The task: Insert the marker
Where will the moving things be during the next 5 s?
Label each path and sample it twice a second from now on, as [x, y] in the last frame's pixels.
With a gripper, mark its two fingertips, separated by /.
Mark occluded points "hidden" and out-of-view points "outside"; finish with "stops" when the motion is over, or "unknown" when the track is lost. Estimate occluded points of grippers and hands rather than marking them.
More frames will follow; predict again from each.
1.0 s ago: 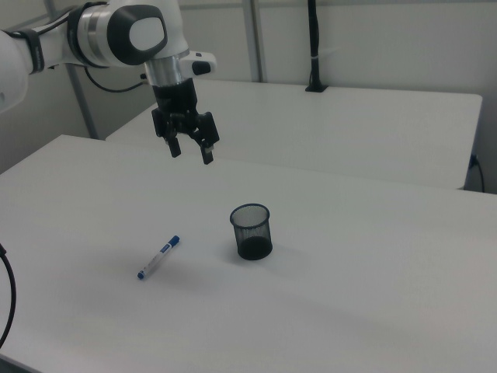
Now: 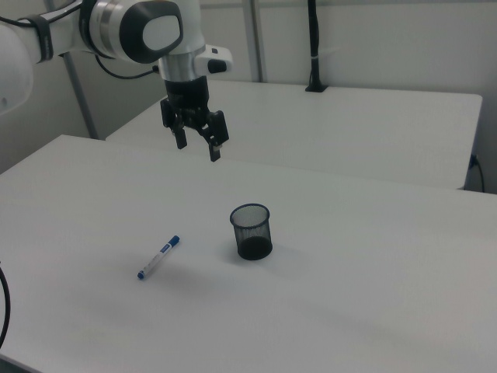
blue and white marker: [158, 257] [158, 257] [158, 257] [158, 257] [158, 257] [159, 257] [161, 258] [186, 225] [214, 189] [241, 179] [269, 201]
gripper: [216, 159]/[185, 148] [223, 162]/[190, 152] [207, 179]/[173, 171] [175, 217]/[146, 211] [180, 239]/[158, 236] [177, 248]/[159, 245] [173, 248]/[166, 247] [174, 240]/[168, 239] [205, 166]/[199, 165] [263, 159]/[257, 158] [281, 179]/[275, 178]

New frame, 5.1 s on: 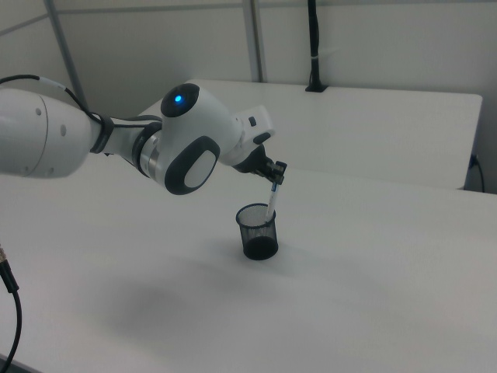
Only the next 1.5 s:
blue and white marker: [272, 203] [264, 213] [261, 218] [259, 222]
gripper: [281, 180]/[275, 178] [275, 189]/[267, 187] [260, 199]/[234, 190] [204, 159]/[169, 146]

